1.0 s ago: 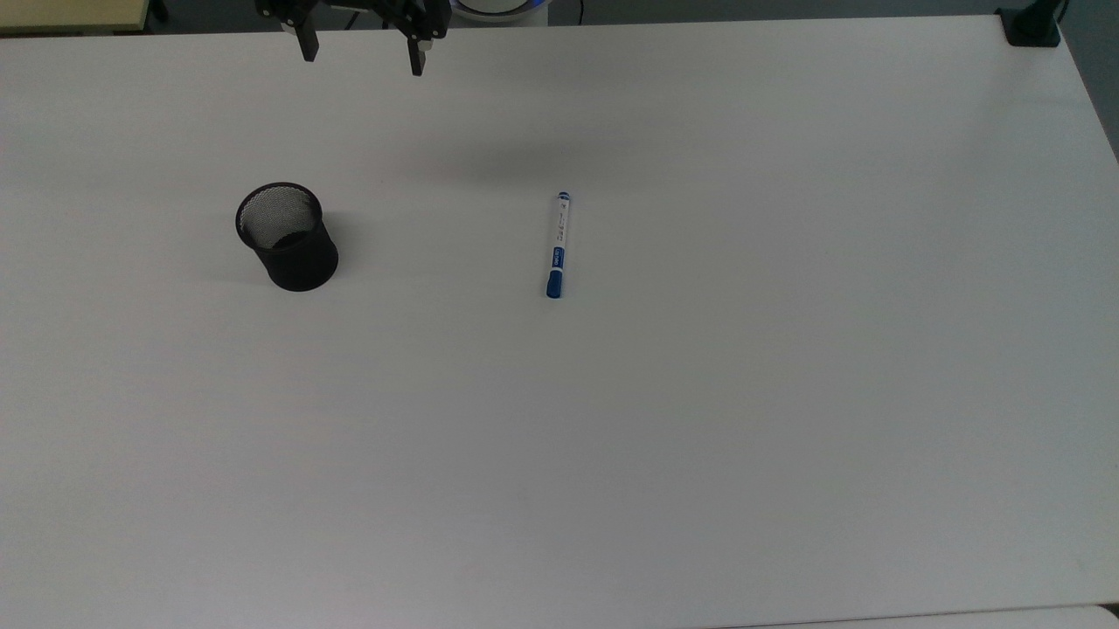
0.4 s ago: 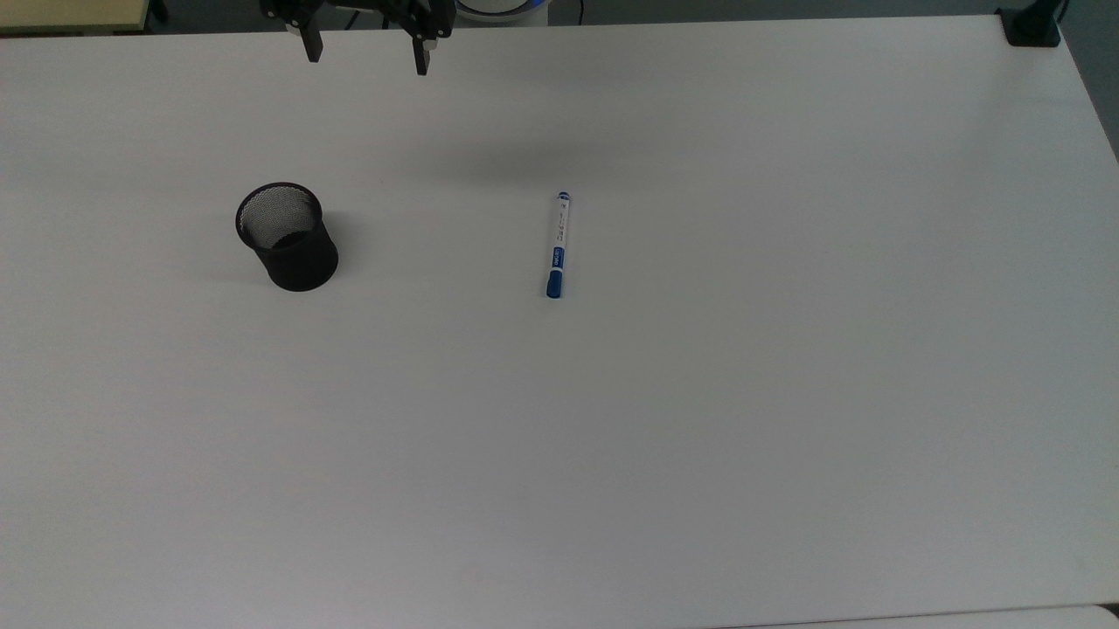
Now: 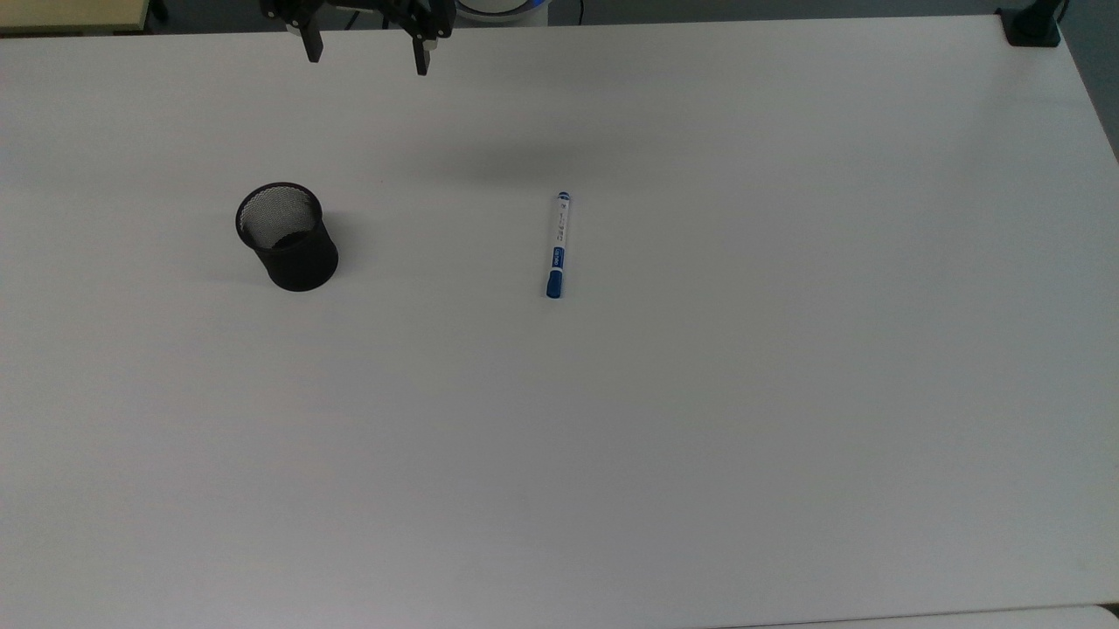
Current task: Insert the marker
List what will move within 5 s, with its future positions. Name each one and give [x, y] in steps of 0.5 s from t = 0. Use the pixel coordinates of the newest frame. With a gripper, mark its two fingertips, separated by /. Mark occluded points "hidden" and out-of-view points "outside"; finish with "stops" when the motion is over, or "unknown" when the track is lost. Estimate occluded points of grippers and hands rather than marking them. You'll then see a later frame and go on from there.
blue and white marker: [559, 245] [559, 245] [559, 245] [559, 245] [559, 245] [559, 245] [558, 245] [554, 246] [496, 217] [341, 153] [252, 173]
gripper: [321, 56]/[419, 68] [325, 56]/[423, 64] [346, 85]/[441, 78] [422, 144]/[511, 142] [482, 215]/[563, 225] [497, 263]/[569, 277] [516, 285]/[565, 295] [533, 292]/[546, 295] [474, 259]/[489, 264] [316, 179]/[332, 186] [213, 187]/[230, 193]

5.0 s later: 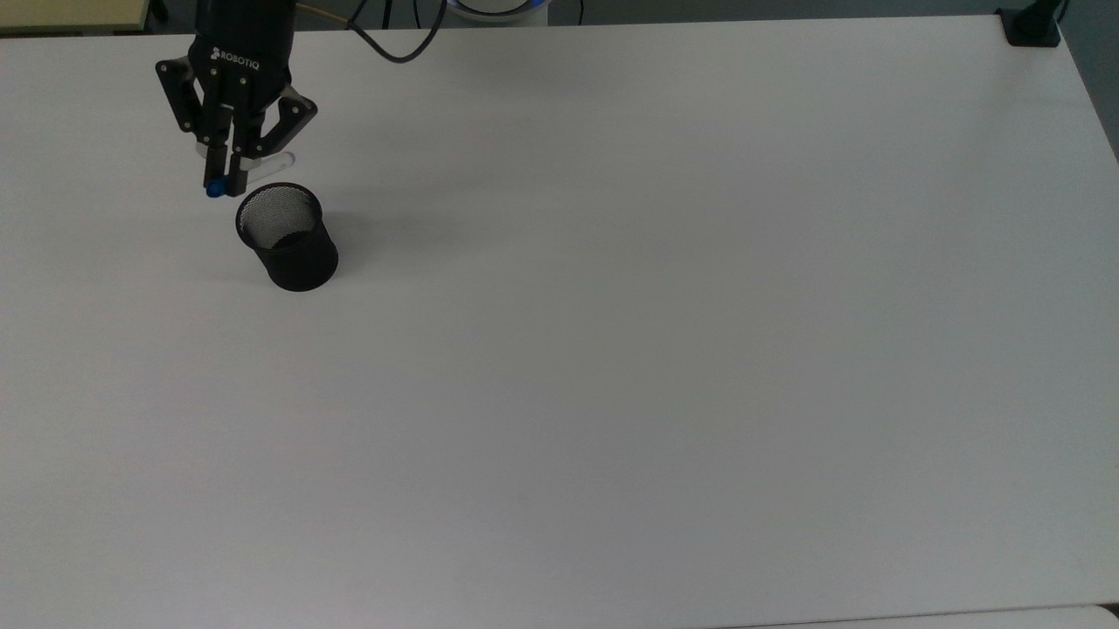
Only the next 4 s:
blue and white marker: [252, 173] [261, 198] [271, 218] [273, 234] stops
gripper: [214, 187]/[230, 192] [229, 207]/[246, 211] [242, 227]/[258, 231] [209, 218]/[254, 229] [174, 193]/[261, 217] [177, 170]/[268, 201] [285, 112]/[376, 144] [354, 61]/[446, 86] [356, 77]/[453, 87]

